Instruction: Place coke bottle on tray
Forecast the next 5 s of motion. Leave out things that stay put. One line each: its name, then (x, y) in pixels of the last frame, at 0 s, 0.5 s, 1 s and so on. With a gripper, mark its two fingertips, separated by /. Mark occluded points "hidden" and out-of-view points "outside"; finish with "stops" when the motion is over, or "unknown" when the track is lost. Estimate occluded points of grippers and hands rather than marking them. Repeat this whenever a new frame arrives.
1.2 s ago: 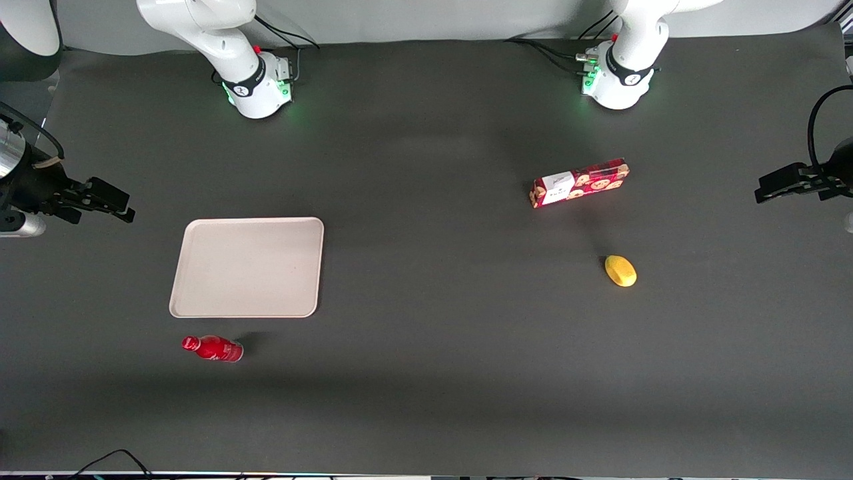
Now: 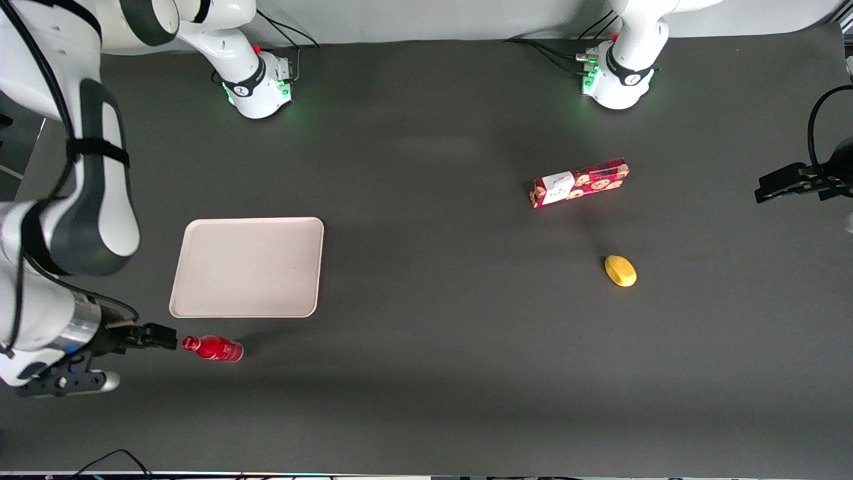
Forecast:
red coke bottle: (215, 348) (215, 348) (215, 348) (215, 348) (215, 348) (214, 348) (212, 349) (173, 307) (169, 285) (169, 267) (191, 264)
gripper: (127, 349)/(173, 346) (156, 362)/(199, 358) (174, 354)/(215, 349) (178, 352)/(217, 348) (178, 352)/(216, 347) (191, 349)/(209, 346) (188, 349)/(203, 347) (142, 308)/(159, 305) (138, 259)/(155, 256) (144, 261)/(159, 258) (167, 261)/(181, 258)

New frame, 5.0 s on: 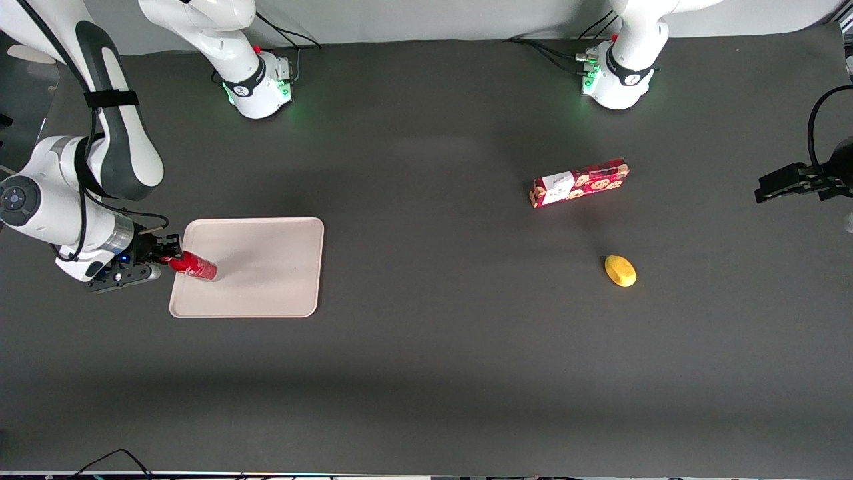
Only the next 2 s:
gripper: (167, 261)/(181, 258) (163, 259)/(177, 256) (158, 261)/(178, 256) (108, 270)/(151, 262) (94, 255)/(142, 254)

